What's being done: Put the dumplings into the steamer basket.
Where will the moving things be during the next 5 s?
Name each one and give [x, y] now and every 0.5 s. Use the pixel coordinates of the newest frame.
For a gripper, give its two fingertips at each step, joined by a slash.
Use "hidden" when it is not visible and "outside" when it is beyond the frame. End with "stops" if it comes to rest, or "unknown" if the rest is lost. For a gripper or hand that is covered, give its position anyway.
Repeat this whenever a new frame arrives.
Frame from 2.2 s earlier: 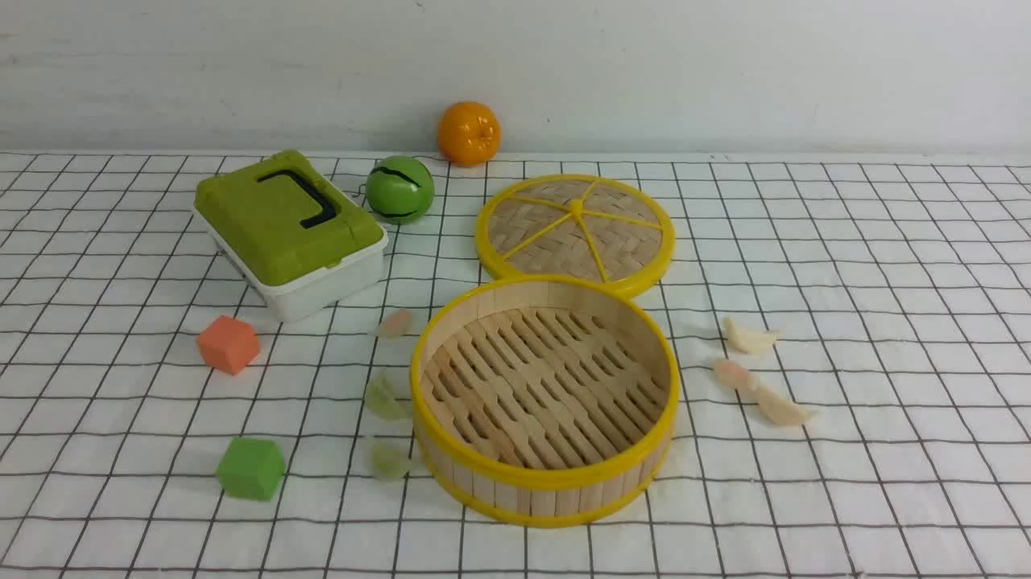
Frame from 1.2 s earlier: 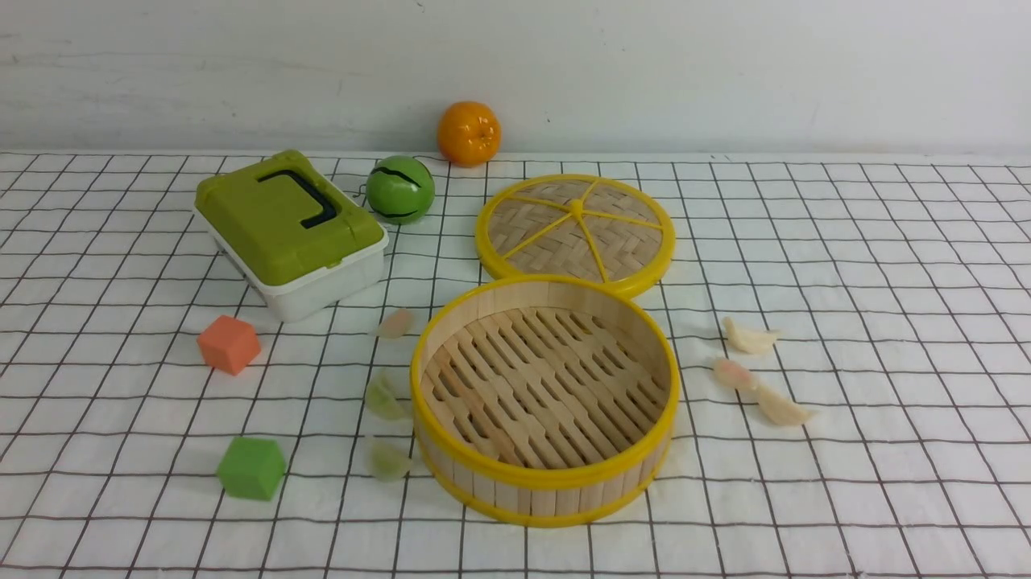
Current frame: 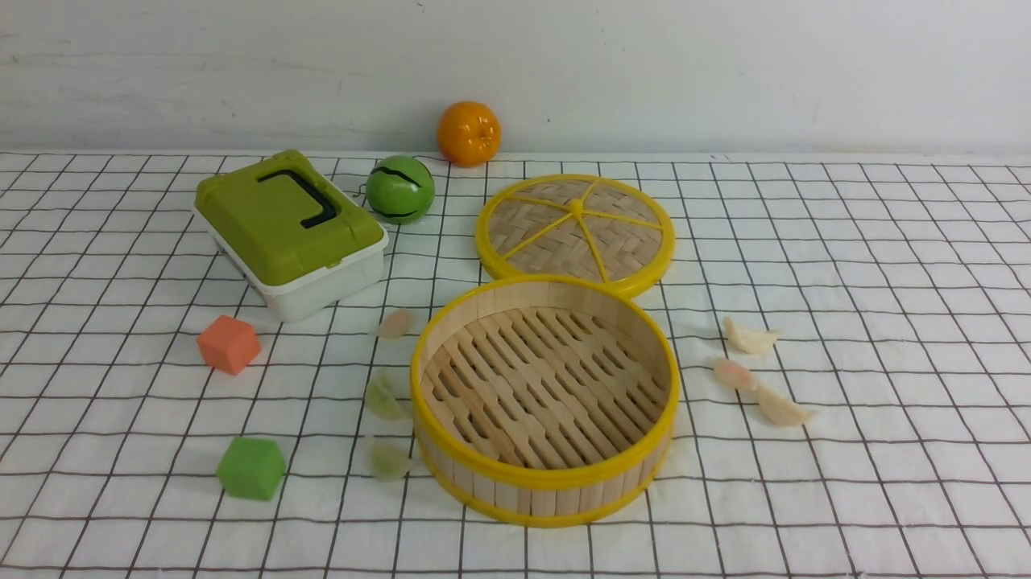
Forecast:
robot's left gripper: outside outside outside outside outside outside outside outside outside [250, 316]/[250, 316] [372, 276]/[372, 276]
robot's right gripper: outside outside outside outside outside outside outside outside outside outside [941, 557]/[943, 556]

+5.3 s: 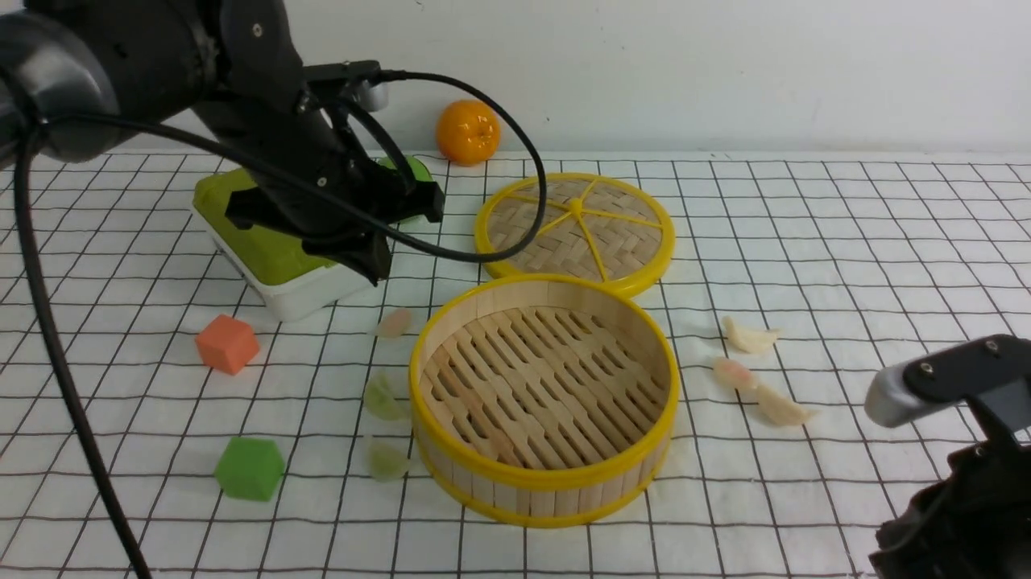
pink dumpling: [395, 323] [394, 323] [394, 322] [393, 322] [394, 294] [396, 256] [411, 213] [484, 189] [509, 333] [498, 336] [493, 339]
robot's left gripper: [387, 264]/[387, 264] [384, 274]/[417, 274] [391, 280]/[426, 288] [389, 312]/[422, 321] [390, 320]/[422, 328] [394, 306]/[415, 308] [413, 208]/[436, 207] [503, 184]/[531, 182] [517, 332]/[541, 331] [510, 334]/[533, 334] [495, 340]/[518, 339]
robot's right gripper: [887, 549]/[890, 548] [874, 526]/[878, 525] [872, 522]/[877, 520] [870, 521]/[876, 518] [868, 518]/[876, 515] [868, 518]/[875, 515] [866, 516]/[875, 513] stops

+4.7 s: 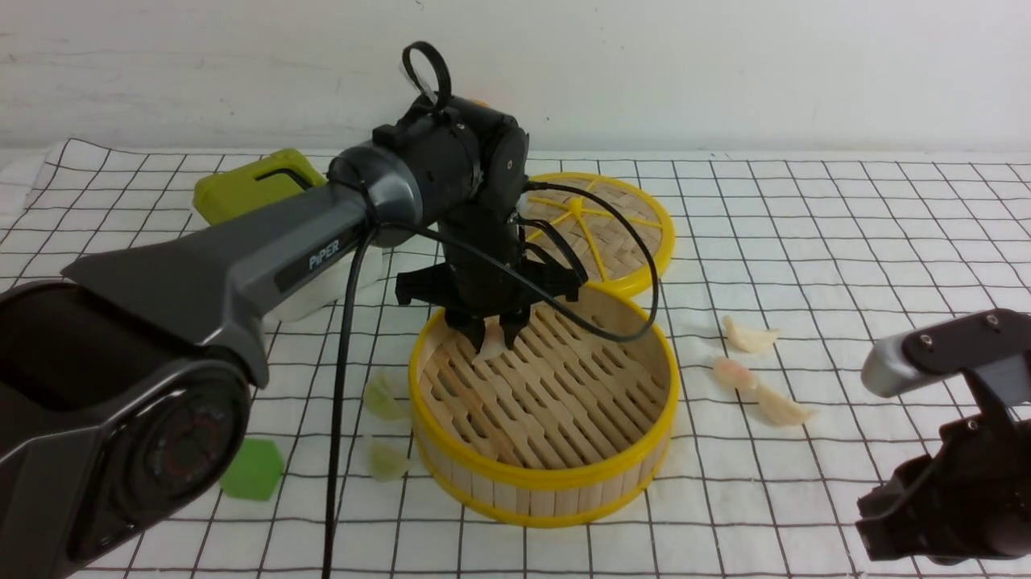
pink dumpling: [735, 375] [735, 375] [735, 375] [735, 375] [735, 375] [735, 375] [735, 375] [736, 377] [739, 373] [740, 362] [742, 350]
robot's left gripper: [495, 341]/[518, 341] [489, 341]/[522, 337] [477, 340]/[530, 334] [481, 213]/[512, 214] outside [69, 278]/[69, 278] [129, 533]/[129, 533] [170, 502]/[170, 502] [177, 483]/[177, 483] stops
robot's right gripper: [863, 516]/[878, 511] [858, 517]/[875, 512] [857, 518]/[874, 512] [856, 518]/[875, 511] [866, 553]/[887, 545] [869, 550]/[892, 537] [797, 337]/[843, 313] [743, 377]/[777, 349] [727, 391]/[757, 371] [705, 385]/[730, 372] [712, 373]/[731, 367]

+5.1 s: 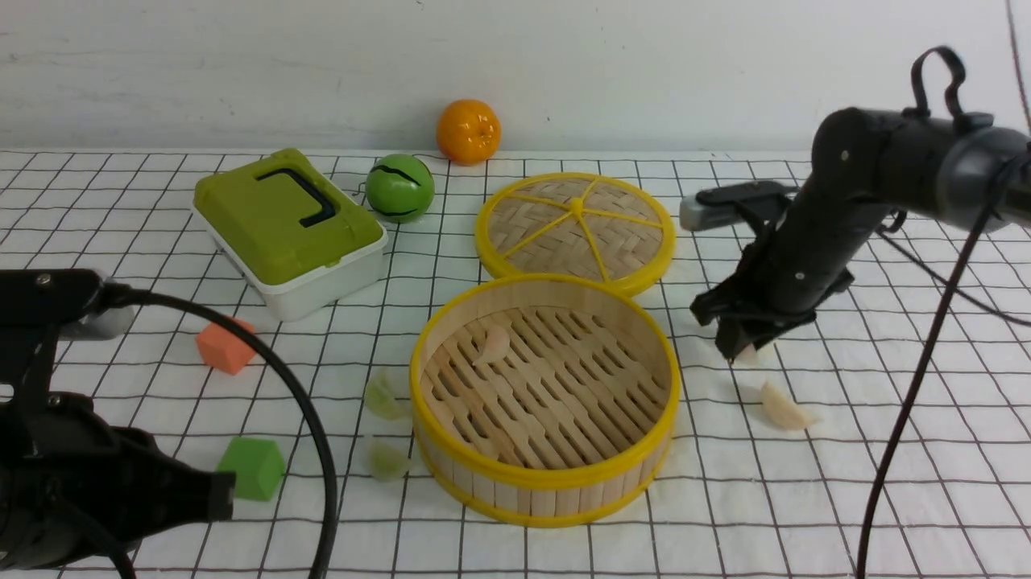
pink dumpling: [743, 347] [671, 346] [600, 344] [543, 342] stops
robot's left gripper: [179, 480]/[179, 480] [179, 480]/[179, 480] [179, 481]/[182, 481] [178, 481]/[183, 481] [178, 482]/[185, 481] [194, 468]/[202, 467] [274, 446]/[281, 444] [387, 366]/[397, 364] [358, 353]/[384, 343] [358, 381]/[399, 366] [366, 397]/[391, 387]
robot's right gripper: [721, 353]/[741, 348] [558, 291]/[579, 287] [532, 339]/[554, 335] [521, 342]/[551, 340] [518, 314]/[571, 310] [778, 154]/[848, 117] [840, 567]/[874, 537] outside/[859, 560] [812, 564]/[835, 540] [805, 564]/[829, 540] [804, 561]/[827, 538]

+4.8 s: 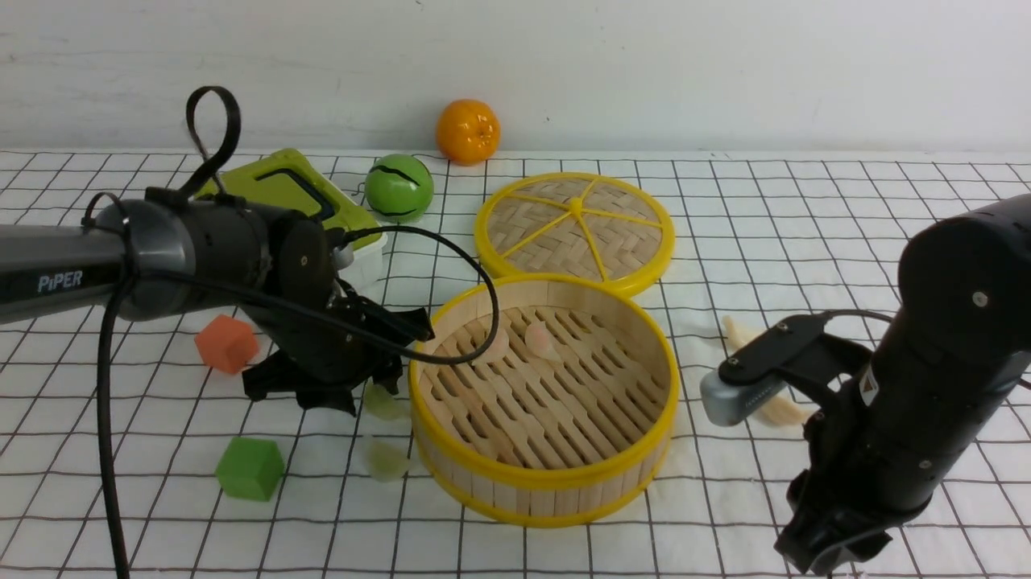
green dumpling: [385, 399] [369, 378] [378, 329] [439, 306] [494, 366] [489, 378] [490, 387] stops
green dumpling: [388, 460] [388, 460] [388, 460] [388, 460] [388, 460] [388, 460] [388, 460] [388, 460] [388, 460] [388, 460] [386, 423]
robot's left gripper: [359, 399]/[398, 384] [372, 386]/[390, 380] [339, 334]/[351, 333] [458, 286]/[470, 286] [486, 362]/[497, 364] [488, 368]/[500, 369] [477, 372]/[514, 373] [349, 274]/[401, 275] [331, 438]/[375, 420] [347, 449]/[389, 431] [355, 458]/[391, 444]

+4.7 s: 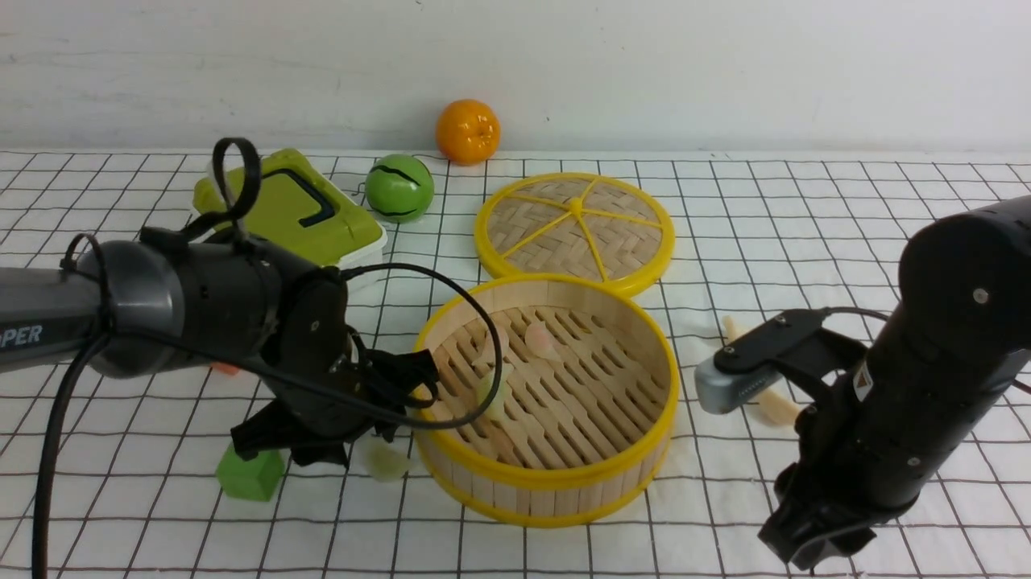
green dumpling: [388, 460] [384, 399] [380, 338] [414, 299] [538, 352] [539, 370] [540, 384] stops
robot's left gripper: [352, 451]/[393, 433] [367, 448]/[379, 443] [343, 370]/[352, 368] [412, 231]/[421, 230] [557, 323]/[564, 325] [560, 356]/[566, 358] [557, 360]/[564, 362] [542, 355]/[576, 369] [559, 312]/[595, 325] [563, 244]/[568, 245] [96, 17]/[97, 18]
robot's right gripper: [787, 556]/[812, 534] [787, 555]/[811, 534] [786, 554]/[810, 533] [800, 525]/[824, 501] [869, 459]/[899, 436] [872, 459]/[903, 436] [872, 458]/[903, 436] [872, 458]/[902, 435] [870, 456]/[900, 433] [852, 457]/[883, 435] [822, 410]/[853, 391]

